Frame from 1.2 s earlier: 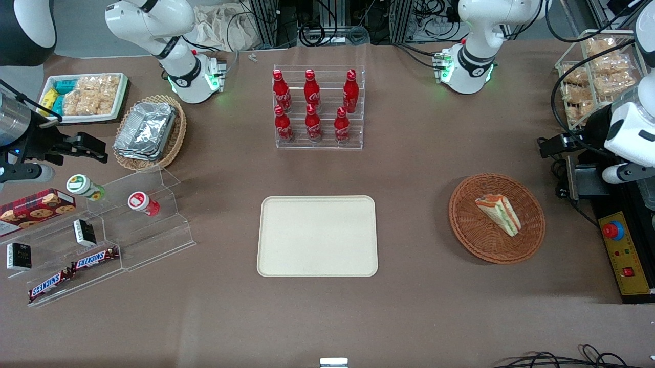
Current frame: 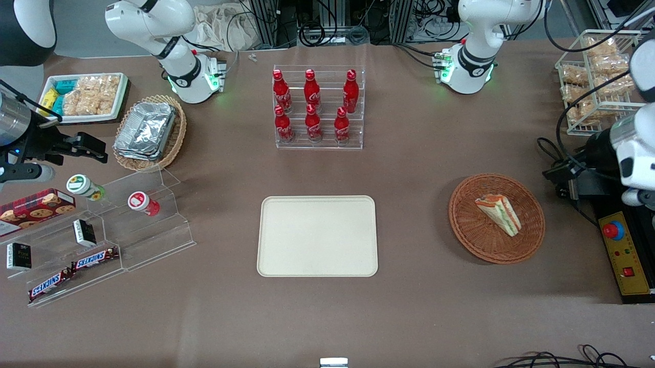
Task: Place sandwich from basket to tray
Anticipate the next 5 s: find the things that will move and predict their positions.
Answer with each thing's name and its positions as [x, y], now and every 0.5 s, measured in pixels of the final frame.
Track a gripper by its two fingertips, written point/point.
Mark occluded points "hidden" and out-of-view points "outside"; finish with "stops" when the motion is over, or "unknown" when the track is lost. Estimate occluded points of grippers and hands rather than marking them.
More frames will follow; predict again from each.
wrapped triangular sandwich: [499, 214] [499, 214] [499, 214] [501, 213] [508, 207] [472, 193] [403, 209] [373, 224] [365, 230] stops
gripper: [551, 182]/[579, 160] [522, 210]/[539, 187] [503, 221]/[517, 200] [498, 221]/[510, 206] [512, 214]/[520, 207] [475, 196]/[481, 192] [389, 206]/[396, 205] [360, 222]/[366, 223] [357, 229]/[372, 230] [358, 242]/[387, 240] [425, 257]/[456, 244]

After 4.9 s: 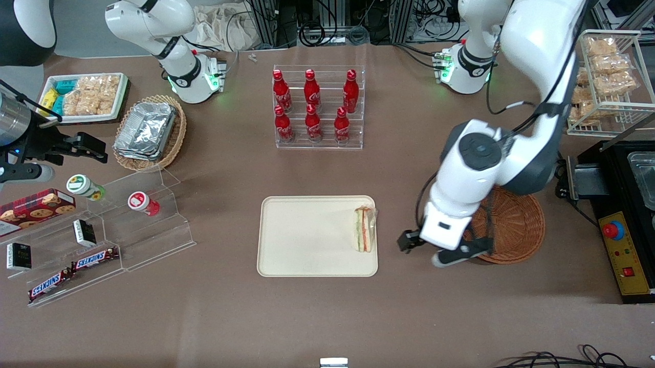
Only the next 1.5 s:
gripper: [411, 257]/[442, 246] [474, 233]/[507, 218] [547, 166]/[587, 157] [550, 137]/[590, 130]

